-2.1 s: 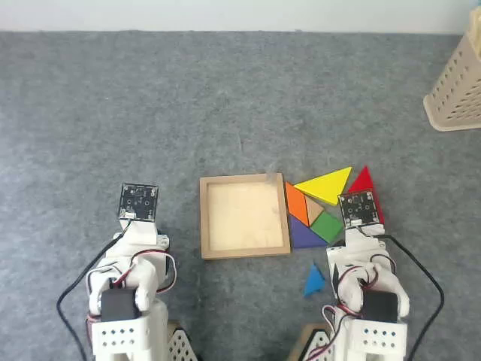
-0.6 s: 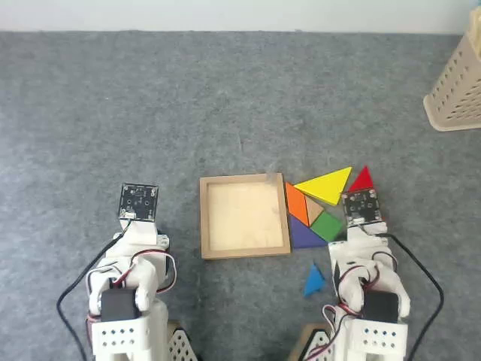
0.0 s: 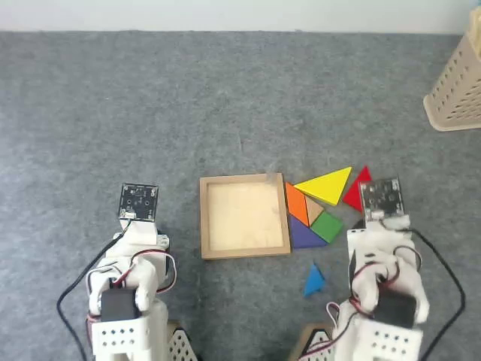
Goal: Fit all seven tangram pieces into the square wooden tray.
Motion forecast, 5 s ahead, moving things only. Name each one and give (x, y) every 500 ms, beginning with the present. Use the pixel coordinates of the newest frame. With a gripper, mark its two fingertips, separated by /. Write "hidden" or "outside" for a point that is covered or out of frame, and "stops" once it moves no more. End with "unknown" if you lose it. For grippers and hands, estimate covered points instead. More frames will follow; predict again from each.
red large triangle: (365, 196) (365, 196) (365, 196) (365, 196) (365, 196) (361, 197) (362, 201) (361, 202) (353, 201) (333, 194) (302, 188)
yellow large triangle: (327, 186) (327, 186) (327, 186) (327, 186) (327, 186) (328, 183) (326, 185) (325, 184) (318, 179) (314, 175) (314, 175)
right gripper: (366, 229)/(372, 229) (347, 202)/(358, 196) (343, 200)/(368, 187) (346, 197)/(374, 186) (346, 195)/(375, 184) (346, 193)/(374, 183) (344, 203)/(373, 191) (341, 205)/(369, 191) (341, 203)/(365, 193) (326, 197)/(348, 188) (295, 192)/(316, 183)

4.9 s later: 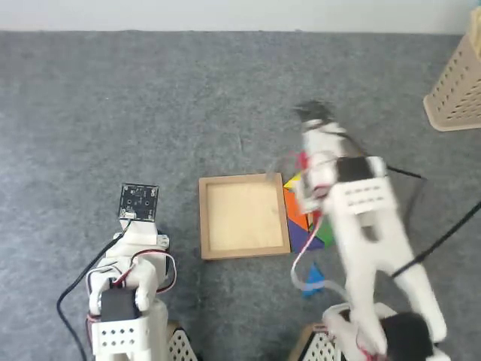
red large triangle: (314, 185) (256, 198) (230, 206) (234, 205) (234, 205) (234, 205) (228, 211) (220, 218) stops
right gripper: (307, 189)/(328, 180) (247, 203)/(268, 192) (220, 210)/(244, 196) (227, 198)/(249, 187) (255, 192)/(267, 186) (259, 201)/(266, 197) (249, 212)/(255, 208) (237, 223)/(243, 218) (275, 194)/(287, 191) (313, 166)/(332, 165) (301, 171)/(330, 169)

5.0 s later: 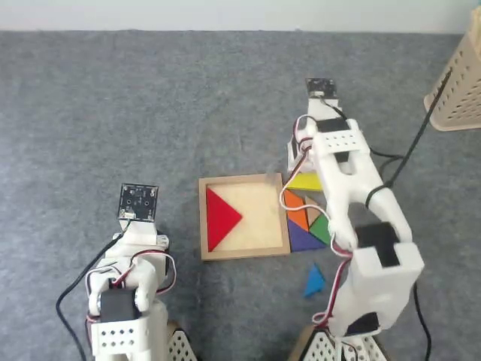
yellow large triangle: (314, 175) (314, 175) (316, 177) (329, 183) (348, 187) (345, 187) (341, 186) (338, 185) (343, 187) stops
right gripper: (301, 171)/(330, 169) (305, 171)/(333, 172) (307, 173)/(334, 175) (321, 177)/(347, 179) (343, 179)/(366, 182) (338, 182)/(364, 185) (333, 185)/(362, 188) (324, 183)/(359, 189) (327, 187)/(363, 192) (334, 181)/(367, 185) (333, 182)/(369, 191)

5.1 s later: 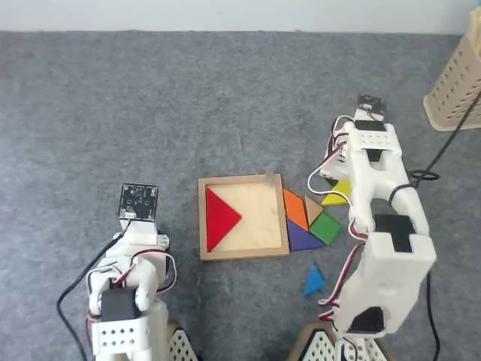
yellow large triangle: (347, 187) (346, 198) (346, 198) (342, 196) (342, 193) (284, 167) (247, 184) (246, 185) stops
tan small triangle: (313, 210) (313, 218) stops
green square: (325, 228) (328, 235) (328, 237) (328, 237) (328, 237) (328, 237) (328, 237) (329, 238) stops
right gripper: (333, 183)/(369, 193) (332, 197)/(368, 202) (334, 202)/(369, 204) (334, 208)/(346, 208) (334, 201)/(345, 202) (280, 171)/(290, 167) (247, 190)/(252, 182) (247, 191)/(251, 182) (248, 192)/(251, 183) (249, 192)/(251, 179) (249, 190)/(252, 172)

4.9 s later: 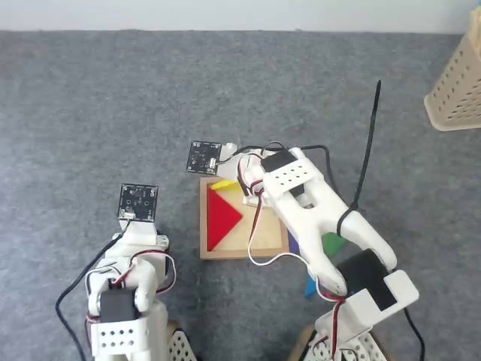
yellow large triangle: (243, 183) (243, 183) (243, 183) (243, 183) (243, 194) stops
right gripper: (249, 190)/(252, 172) (251, 190)/(254, 172) (252, 180)/(260, 168) (250, 171)/(257, 165) (247, 189)/(251, 183) (247, 202)/(251, 196) (270, 209)/(275, 204) (294, 216)/(300, 212) (313, 223)/(320, 219) (314, 227)/(321, 223) (316, 231)/(322, 227)

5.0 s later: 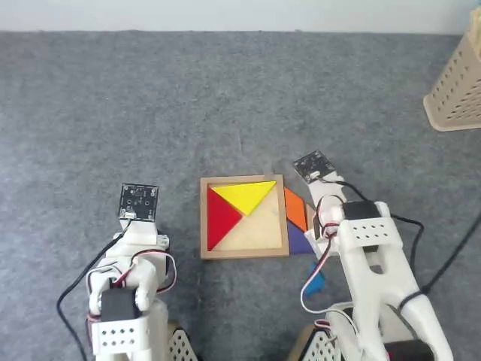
orange parallelogram: (295, 209) (296, 209) (296, 210) (296, 210) (302, 211) (308, 212) (310, 212) (290, 209) (271, 207) stops
tan small triangle: (313, 220) (314, 220) (314, 220) (314, 220) hidden hidden hidden hidden (330, 227) stops
green square: (330, 241) (330, 241) (330, 241) (330, 241) (333, 243) (336, 244) (339, 246) stops
right gripper: (316, 231)/(322, 227) (306, 223)/(318, 217) (297, 214)/(313, 208) (287, 206)/(308, 198) (293, 208)/(314, 200) (298, 210)/(319, 203) (299, 211)/(320, 205) (280, 208)/(301, 201) (261, 205)/(281, 197) stops

